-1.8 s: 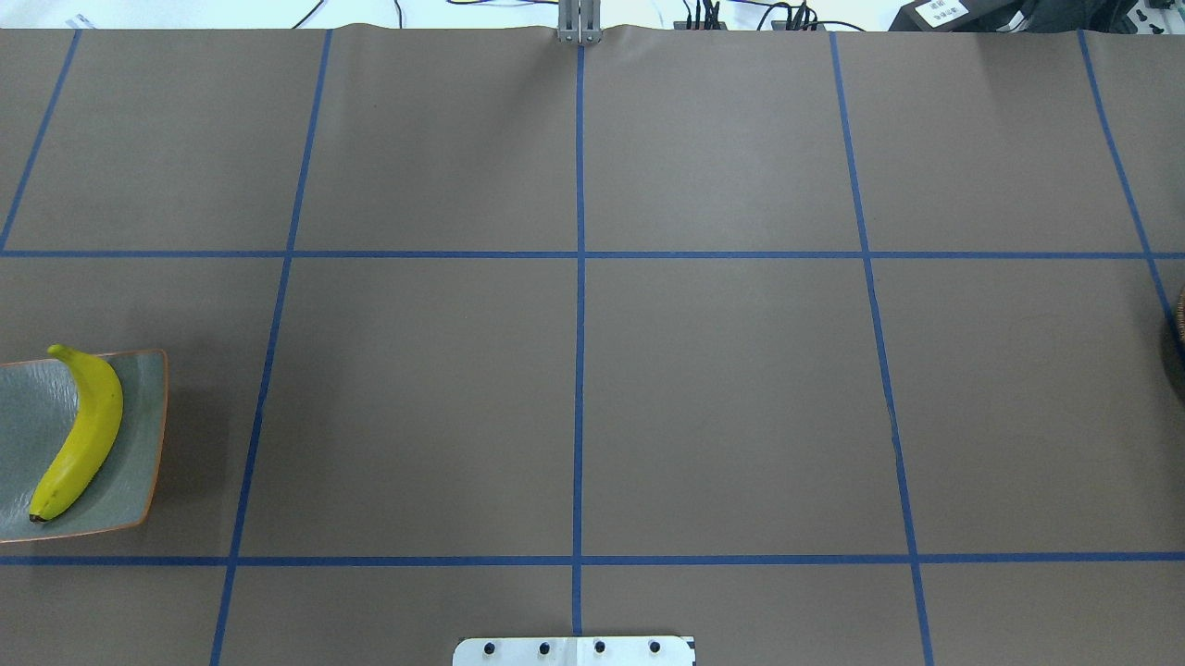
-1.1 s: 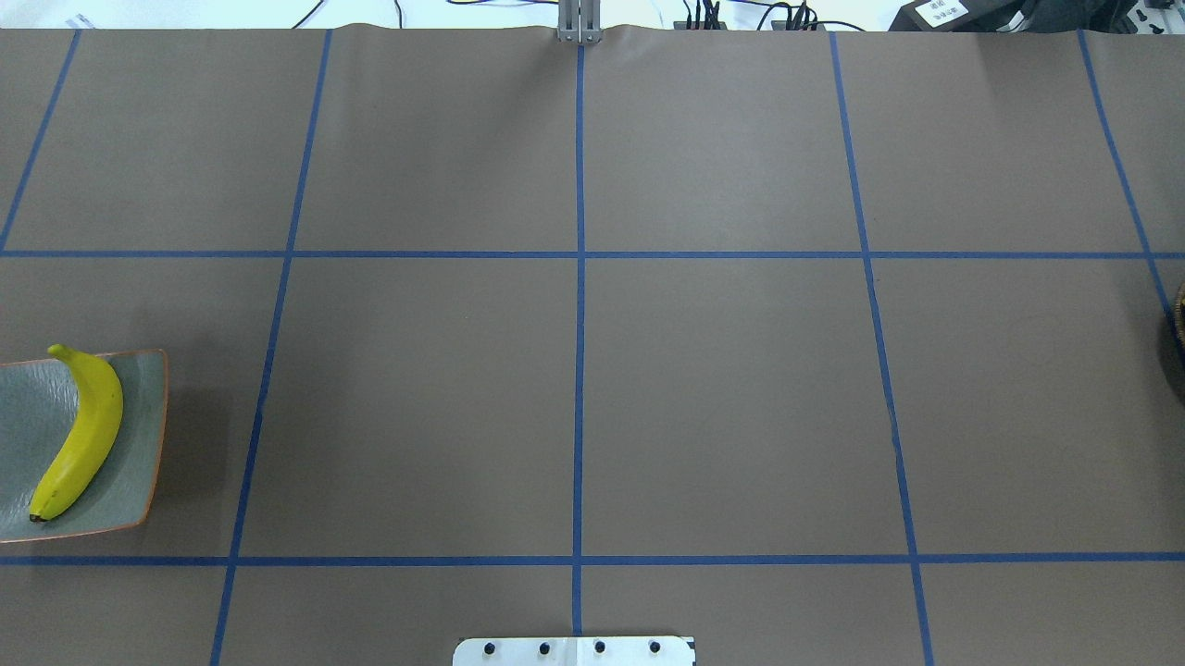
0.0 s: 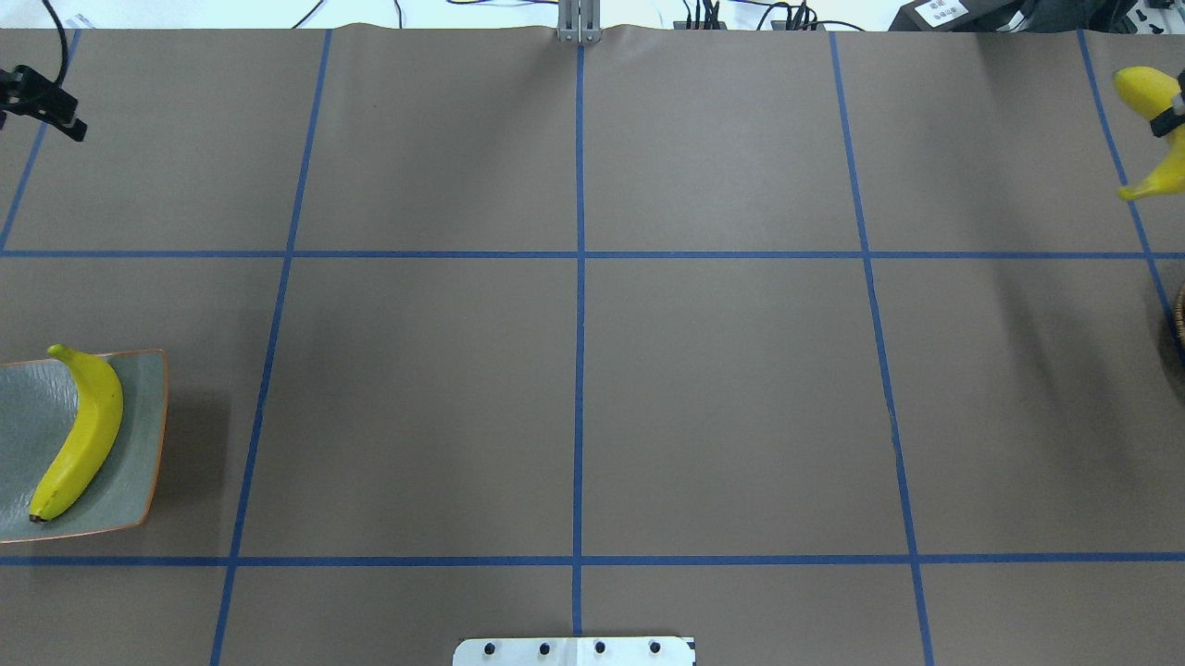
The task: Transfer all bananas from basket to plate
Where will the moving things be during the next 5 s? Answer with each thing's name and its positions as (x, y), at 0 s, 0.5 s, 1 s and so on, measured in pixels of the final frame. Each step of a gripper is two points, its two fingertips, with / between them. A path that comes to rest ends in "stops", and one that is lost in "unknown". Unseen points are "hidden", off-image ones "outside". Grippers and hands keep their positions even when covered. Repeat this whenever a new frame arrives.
curved yellow banana: (1170, 135) (1049, 128) (977, 100) (945, 83) (845, 99) (772, 119) (738, 134) (711, 148) (685, 162) (676, 167) (667, 178)
robot's left gripper: (16, 126)/(89, 136) (216, 140)/(278, 131) (331, 151)/(384, 129) (441, 194)/(486, 162) (523, 215)/(555, 161) (567, 227)/(588, 162) (597, 227)/(616, 158) (612, 228)/(629, 158) (623, 233)/(640, 163) stops
robot's right gripper: (1171, 136)/outside (1012, 126)/(1042, 145) (960, 90)/(989, 112) (929, 61)/(957, 80) (835, 75)/(861, 97) (764, 96)/(787, 123) (724, 117)/(745, 146) (693, 140)/(714, 169) (677, 144)/(698, 173) (668, 149)/(690, 178) (659, 157)/(680, 186)

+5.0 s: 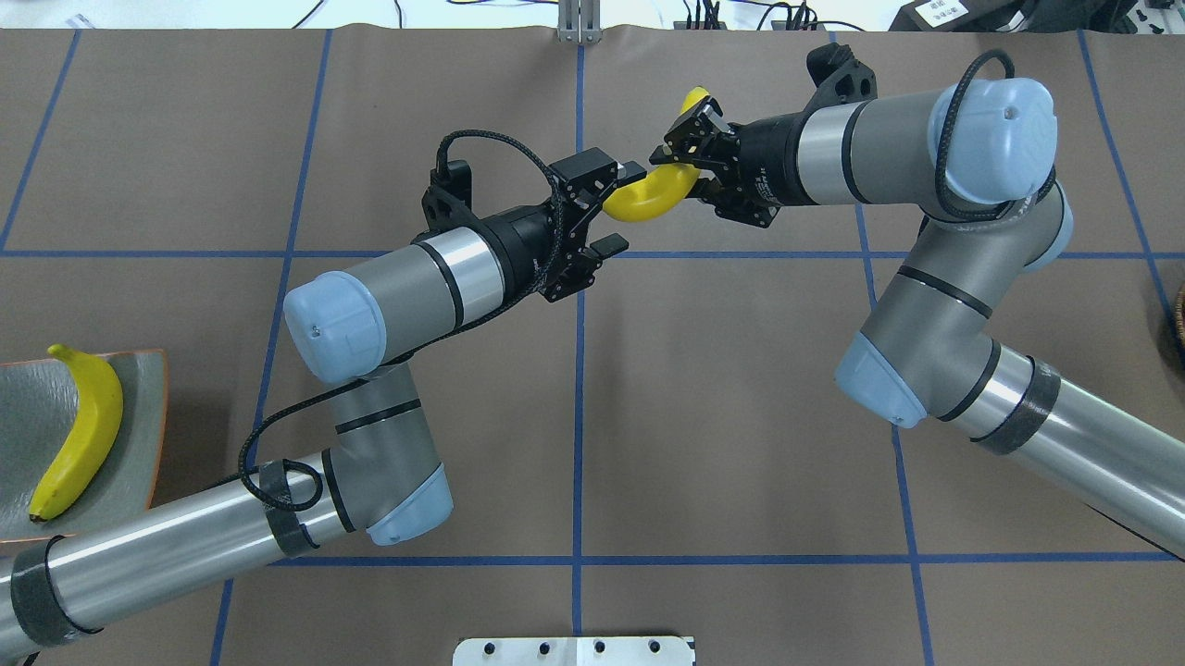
curved yellow banana: (667, 178) (661, 184) (659, 188) (659, 190) (659, 191) (657, 188) (628, 172) (488, 130) (348, 88) hidden hidden
robot's left gripper: (624, 237)/(641, 169) (630, 226)/(643, 173) (631, 219)/(641, 177) (632, 217)/(641, 182) (633, 213)/(640, 185) (634, 213)/(640, 185) (616, 193)/(622, 164) (506, 134)/(511, 106) (339, 95)/(355, 70) (90, 110)/(115, 90) outside
robot's right gripper: (659, 157)/(680, 186) (655, 169)/(676, 198) (654, 171)/(676, 200) (653, 173)/(675, 202) (649, 176)/(671, 206) (640, 160)/(678, 218) (652, 139)/(694, 205) (729, 102)/(771, 168) (784, 110)/(828, 170) (822, 128)/(871, 180) (848, 152)/(902, 196)

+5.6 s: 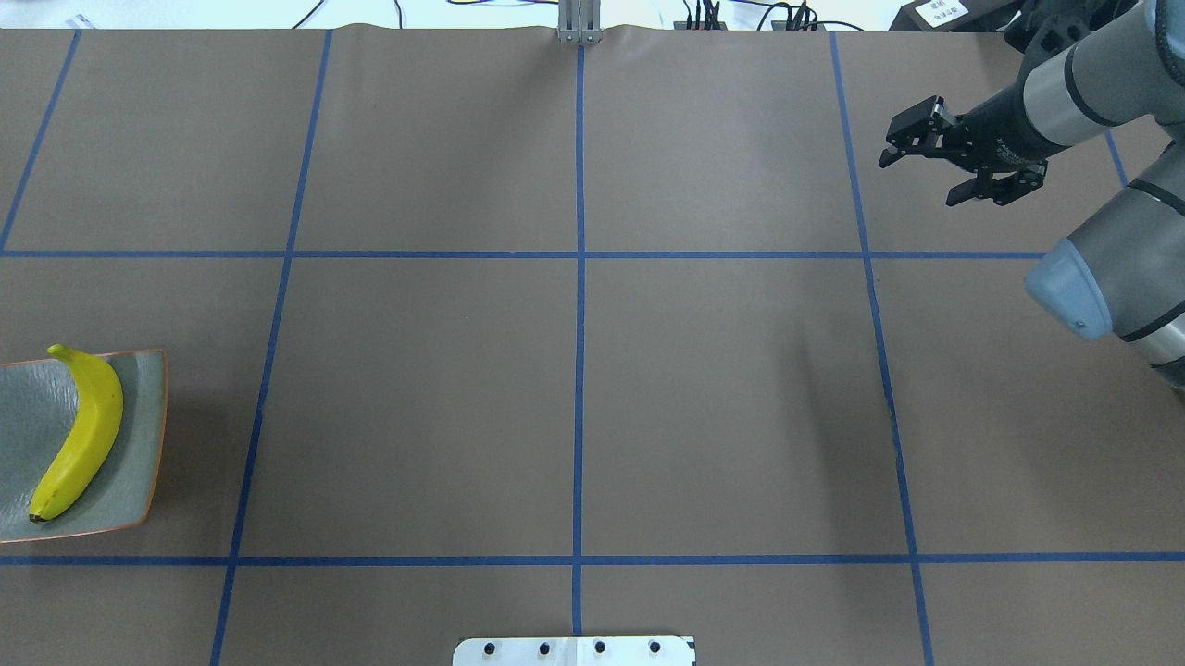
curved yellow banana: hidden hidden hidden (22, 364) (20, 373) (17, 382) (25, 401) (34, 423) (48, 437) stops
robot's left gripper: outside outside/(7, 350) outside/(3, 374) outside outside outside outside outside outside/(4, 426) outside/(40, 421) (11, 389)/(84, 391)
robot's right gripper: (886, 163)/(948, 198) (890, 172)/(953, 206) (897, 180)/(960, 213) (899, 182)/(962, 215) (899, 183)/(962, 216) (901, 187)/(964, 219) (904, 191)/(968, 223) (905, 191)/(968, 223) (905, 191)/(968, 223) (914, 192)/(978, 222) (924, 196)/(988, 223)

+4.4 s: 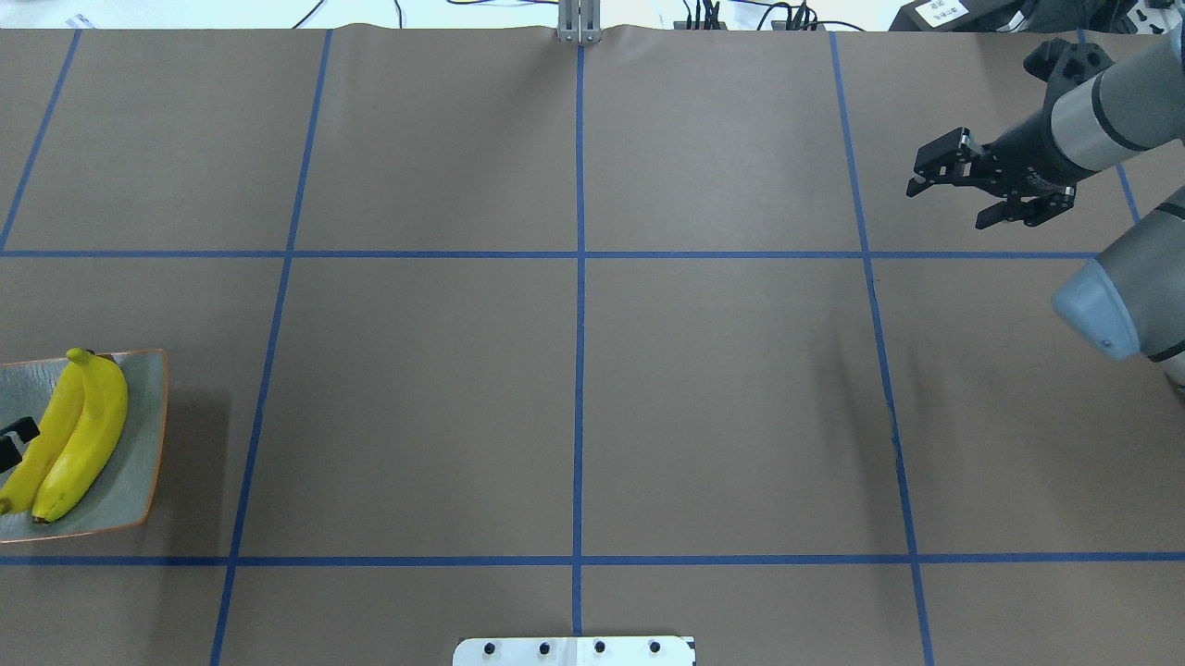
robot's left gripper: outside/(34, 423) (4, 395)/(76, 396) (60, 311)/(139, 313) (91, 220)/(175, 229) (121, 192)/(203, 204) (141, 184)/(222, 196) (162, 176)/(240, 188) (179, 167)/(256, 178) (183, 165)/(260, 176) stops
robot's right gripper: (912, 192)/(976, 222) (923, 195)/(987, 223) (952, 211)/(1018, 233) (1058, 233)/(1128, 244) outside outside outside outside outside outside outside

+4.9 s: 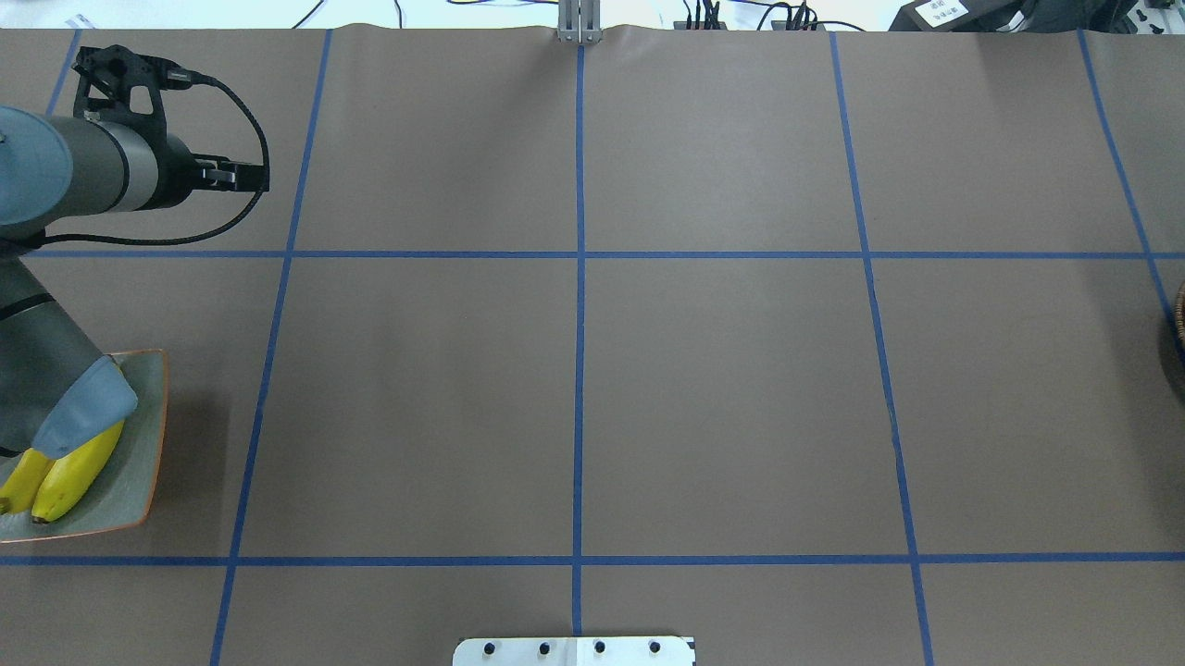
robot's left gripper: (185, 164)/(262, 175) (190, 159)/(268, 170) (192, 158)/(269, 170) (192, 158)/(269, 169) (194, 156)/(271, 167) (195, 155)/(272, 166) (195, 154)/(272, 166) (195, 154)/(272, 166) (195, 155)/(272, 166) (198, 155)/(275, 165) (261, 136)/(331, 130)

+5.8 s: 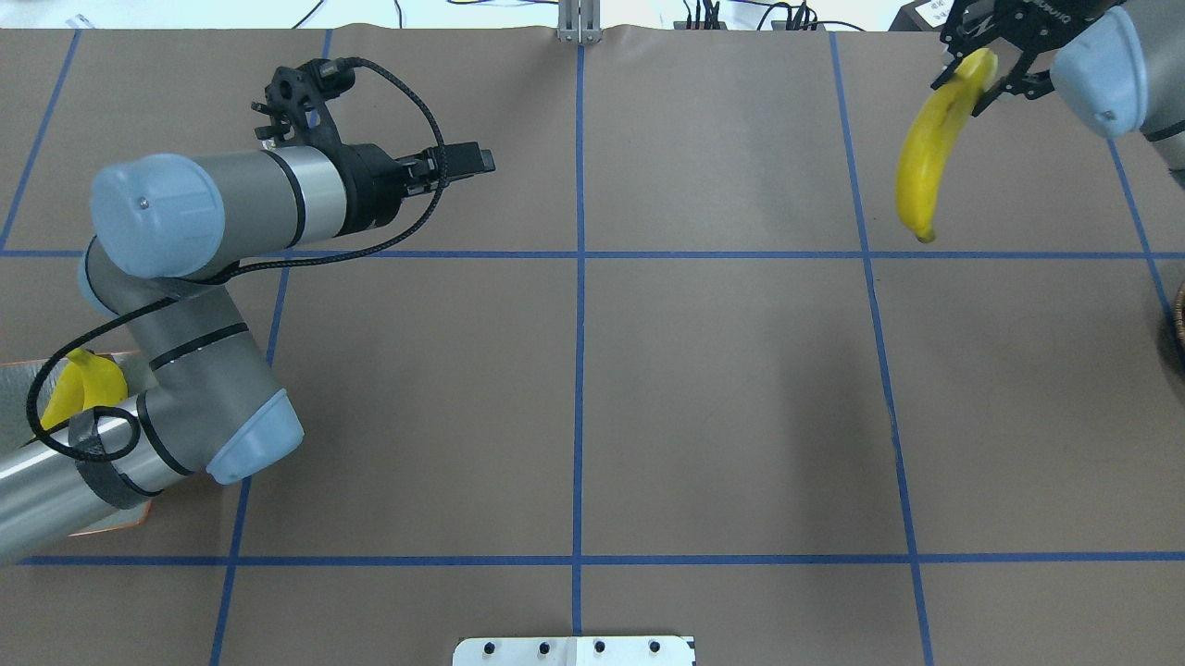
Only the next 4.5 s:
long yellow banana: (931, 142) (845, 152) (789, 179) (726, 210) (677, 230) (681, 226) (681, 226) (679, 228) stops
robot's left gripper: (431, 179)/(490, 160) (506, 222)/(564, 207) (554, 240)/(603, 226) (591, 229)/(642, 213) (592, 227)/(644, 211) (608, 256)/(660, 242) (630, 268)/(684, 255) (640, 271)/(696, 258) (641, 271)/(696, 258) (651, 268)/(695, 258)
robot's right gripper: (949, 88)/(985, 110) (844, 90)/(879, 114) (794, 126)/(828, 151) (709, 165)/(742, 191) (690, 177)/(722, 203) (694, 170)/(726, 197) (693, 171)/(725, 198) stops

